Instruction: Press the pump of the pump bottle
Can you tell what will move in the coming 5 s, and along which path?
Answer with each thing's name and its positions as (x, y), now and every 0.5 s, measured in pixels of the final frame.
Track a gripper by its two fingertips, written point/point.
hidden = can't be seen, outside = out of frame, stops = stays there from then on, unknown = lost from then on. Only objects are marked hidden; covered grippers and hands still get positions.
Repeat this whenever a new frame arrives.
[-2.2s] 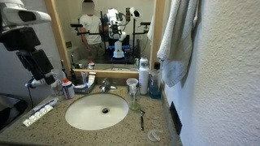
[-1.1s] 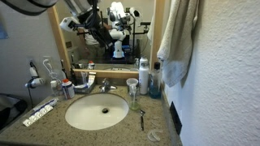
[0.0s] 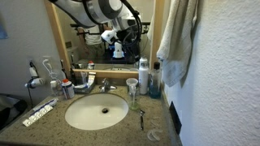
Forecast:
gripper: (137, 60)/(130, 56) (136, 70)/(133, 66) (135, 73)/(135, 73) (135, 77)/(135, 77) (136, 80)/(135, 80) (136, 82)/(136, 82) (136, 83)/(135, 83) stops

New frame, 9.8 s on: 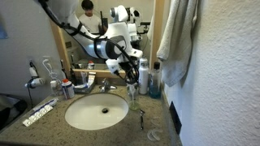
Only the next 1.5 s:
gripper: (133, 84)/(133, 83) (132, 73)/(132, 73) (121, 49)/(121, 49) (102, 34)/(101, 34)

